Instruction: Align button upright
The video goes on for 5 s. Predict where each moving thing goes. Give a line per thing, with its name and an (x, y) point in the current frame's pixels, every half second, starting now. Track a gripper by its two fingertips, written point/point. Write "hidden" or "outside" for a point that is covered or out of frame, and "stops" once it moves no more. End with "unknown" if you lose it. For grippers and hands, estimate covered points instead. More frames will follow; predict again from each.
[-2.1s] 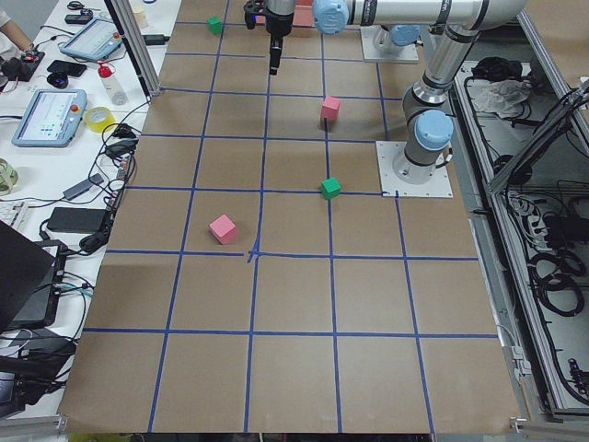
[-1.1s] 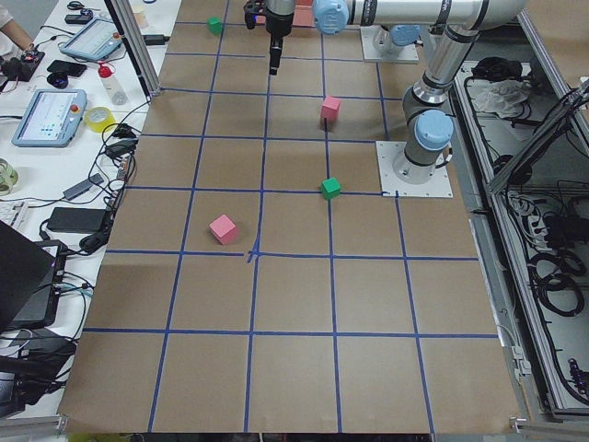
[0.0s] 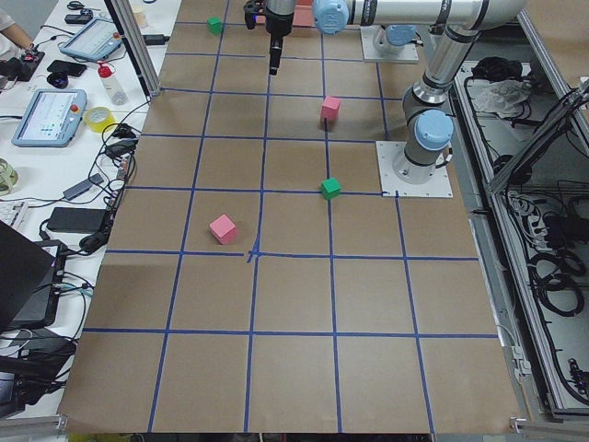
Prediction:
robot's right gripper: outside outside outside outside (284, 4)/outside (284, 9)/outside (284, 14)/(288, 5) (285, 11)/(287, 6) outside outside outside

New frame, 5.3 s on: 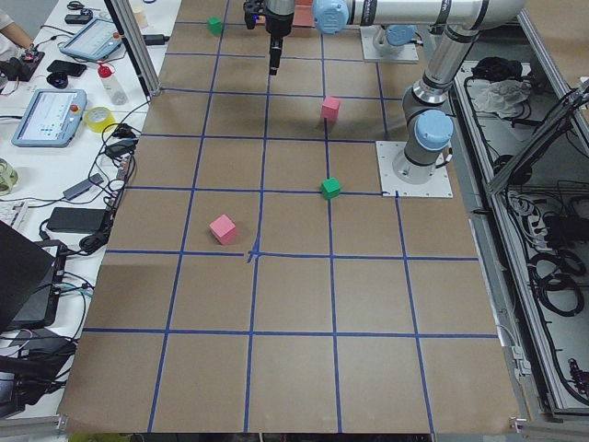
yellow-capped black push button: hidden hidden (238, 77) (239, 90) (240, 93) stops
robot's left gripper: (273, 75)/(274, 57) (273, 75)/(274, 57) (266, 73)/(267, 54) (253, 70)/(255, 52) (269, 77)/(267, 59) (283, 85)/(281, 68) (288, 90)/(286, 74) (282, 93)/(281, 77) (271, 98)/(274, 84) (261, 101)/(267, 89) (252, 107)/(259, 95)
robot's right gripper: (255, 21)/(257, 16) (241, 60)/(244, 54) (236, 81)/(239, 75) (240, 95)/(243, 89) (242, 97)/(247, 87) (240, 78)/(246, 66) (246, 36)/(253, 25) outside outside stops

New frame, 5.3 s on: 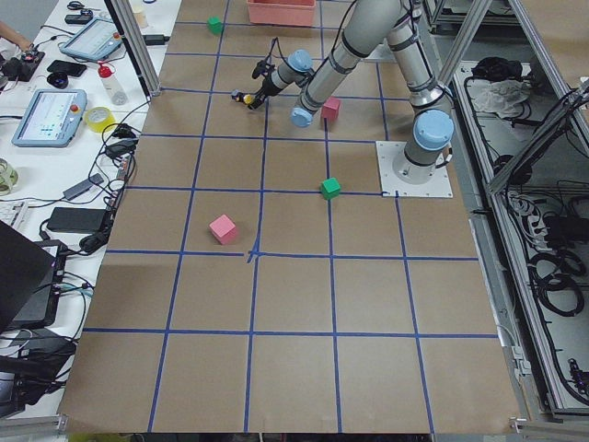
yellow-capped black push button: (241, 97) (241, 97) (241, 97) (241, 92) (240, 83) (257, 78) (274, 75) hidden hidden (266, 86) (266, 86)
robot's left gripper: (249, 107)/(257, 95) (247, 104)/(252, 97) (244, 103)/(249, 96) (241, 100)/(245, 94) (242, 88)/(244, 81) (267, 76)/(263, 68) (286, 75)/(279, 69) (276, 78)/(269, 73) (276, 81)/(268, 77) (277, 77)/(261, 68) (288, 60)/(274, 44)

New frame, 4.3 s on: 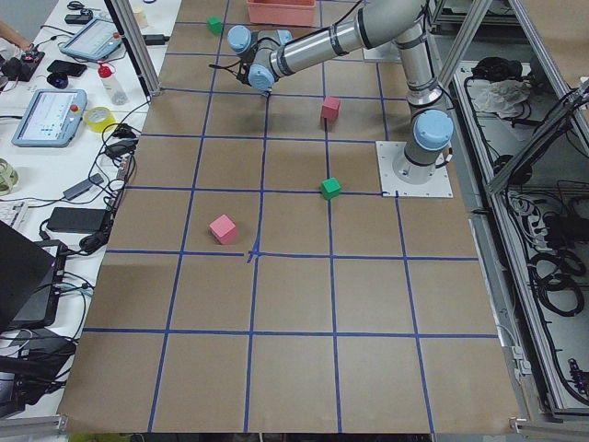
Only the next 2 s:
robot's left gripper: (277, 80)/(264, 73) (281, 65)/(265, 52) (295, 58)/(290, 40) (278, 66)/(282, 48) (278, 62)/(284, 46)

